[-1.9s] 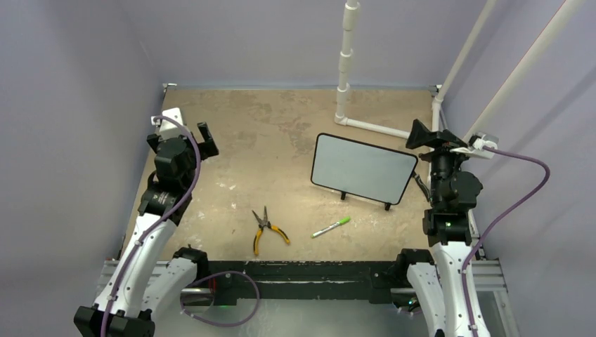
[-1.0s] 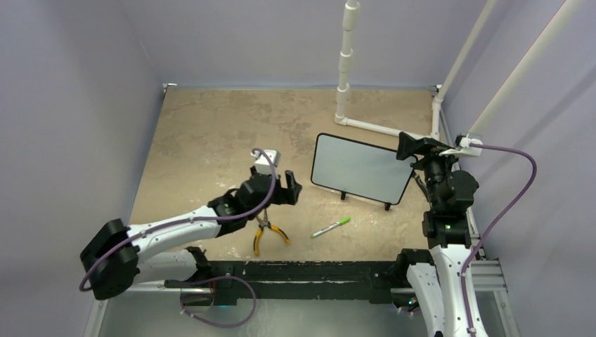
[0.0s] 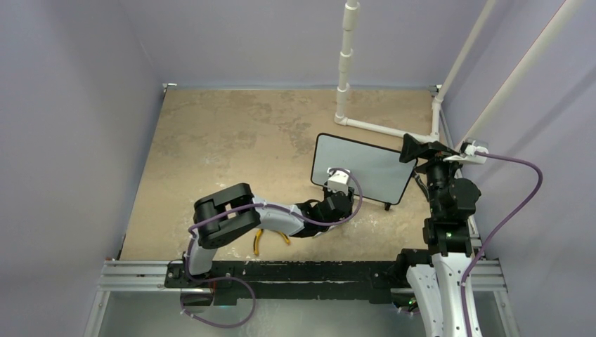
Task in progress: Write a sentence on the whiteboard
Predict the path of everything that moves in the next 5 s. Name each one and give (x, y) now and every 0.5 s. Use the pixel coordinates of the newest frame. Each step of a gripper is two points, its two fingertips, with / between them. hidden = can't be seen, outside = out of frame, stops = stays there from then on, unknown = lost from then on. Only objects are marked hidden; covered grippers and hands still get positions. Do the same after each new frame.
black-framed whiteboard: (362, 168) (362, 168) (359, 168) (329, 168) (319, 170) (319, 170) (319, 170) (320, 171) (329, 172) stops
robot's left gripper: (342, 196)/(353, 199) (339, 194)/(347, 196) (336, 193)/(340, 194) (310, 194)/(314, 195) (291, 198)/(307, 200) (285, 178)/(307, 185) (258, 151)/(275, 159) (273, 160)/(289, 171) (279, 165)/(298, 177) (262, 168)/(285, 179) (310, 223)/(321, 238)

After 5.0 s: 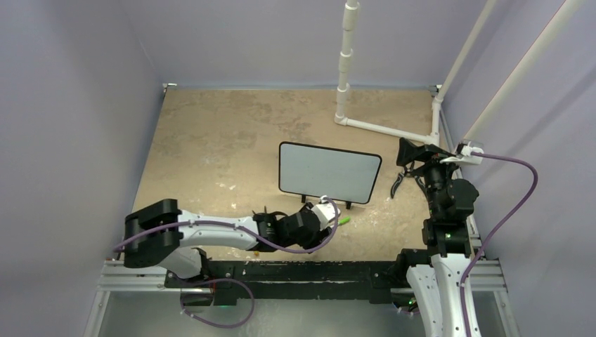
white marker pen: (331, 227) hidden hidden (325, 168) (327, 171) (328, 173) (329, 173) (334, 172) (330, 164) stops
green marker cap: (345, 221) hidden hidden (337, 157) (339, 160) (340, 163) (341, 163) (344, 166) (345, 157) stops
robot's left gripper: (311, 224)/(321, 238) (318, 229)/(324, 237) (319, 229)/(320, 231) (314, 182)/(315, 184) (313, 183)/(314, 185) (315, 183)/(316, 185) (316, 183)/(317, 185) (310, 164)/(320, 177) (315, 162)/(320, 175) (318, 163)/(326, 176) (325, 169)/(330, 180)
robot's right gripper: (403, 137)/(430, 143) (403, 138)/(430, 144) (401, 136)/(428, 139) (363, 144)/(379, 131) (348, 158)/(355, 145) (341, 158)/(344, 150) (342, 157)/(342, 156) (345, 162)/(345, 162) (347, 152)/(347, 152) (353, 153)/(352, 153) (353, 151)/(353, 151)

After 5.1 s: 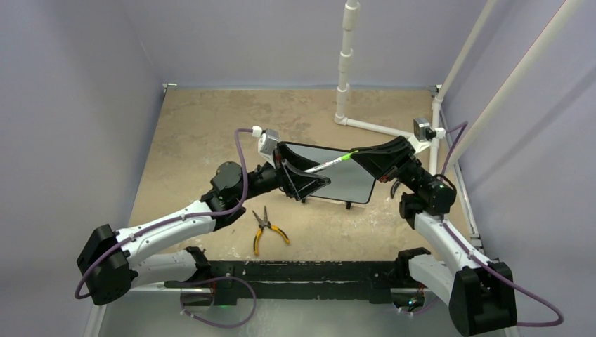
white marker pen: (331, 163) (332, 163) (332, 166) (320, 168) (307, 170) (292, 158) (281, 165) (281, 167) (282, 164) (282, 165) (282, 169)
green marker cap: (350, 155) (349, 155) (347, 159) (351, 153) (355, 147) (347, 162) hidden (329, 217) (331, 212) stops
robot's left gripper: (325, 166)/(330, 179) (326, 166)/(328, 172) (325, 171)/(325, 173) (314, 179)/(315, 181) (300, 175)/(301, 178) (287, 163)/(289, 165) (278, 168)/(280, 169) (277, 170)/(280, 172) (278, 167)/(281, 169) (278, 168)/(281, 169) (278, 173)/(281, 174)
robot's right gripper: (352, 151)/(352, 151) (351, 151)/(351, 150) (350, 154)/(350, 153) (353, 156)/(353, 156) (359, 143)/(359, 143) (337, 176)/(338, 176) (321, 205)/(322, 205) (313, 202)/(330, 197) (310, 165)/(328, 154) (364, 113)/(389, 112) (361, 157)/(378, 150)

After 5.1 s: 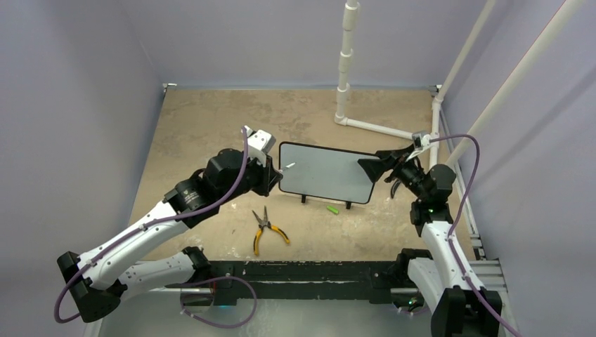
white marker pen: (282, 170) (283, 173) (284, 176) (287, 171) (284, 162) stops
robot's left gripper: (279, 174)/(282, 175) (280, 174)/(282, 176) (281, 178)/(283, 180) (288, 170)/(290, 172) (281, 165)/(283, 167) (278, 158)/(281, 160) (280, 159)/(282, 160) (281, 161)/(283, 163) stops
robot's right gripper: (360, 159)/(376, 151) (362, 168)/(370, 164) (363, 175)/(368, 172) (362, 177)/(368, 174) (363, 176)/(368, 174) (363, 176)/(366, 175) (363, 176)/(365, 175) (360, 175)/(371, 169) (362, 169)/(365, 167) (363, 169)/(364, 168) (364, 161)/(380, 150)

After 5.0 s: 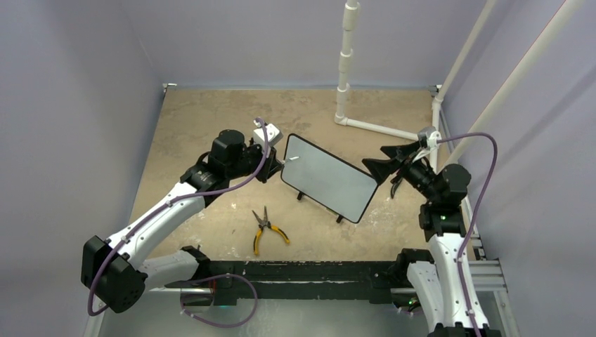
white marker pen: (284, 162) (284, 161) (283, 160) (285, 156) (287, 156) (289, 158) (294, 153) (295, 151) (292, 153) (292, 158) (292, 160)
robot's left gripper: (282, 164)/(283, 166) (281, 163)/(282, 164) (280, 162)/(282, 164) (280, 160)/(282, 162) (284, 158)/(285, 160) (285, 160)/(287, 162) (291, 155)/(292, 157) (290, 153)/(292, 155) (288, 153)/(289, 155) (287, 161)/(289, 163) (288, 162)/(290, 164)
robot's right gripper: (364, 158)/(381, 146) (345, 145)/(359, 136) (329, 152)/(337, 146) (327, 155)/(327, 155) (331, 157)/(331, 157) stops

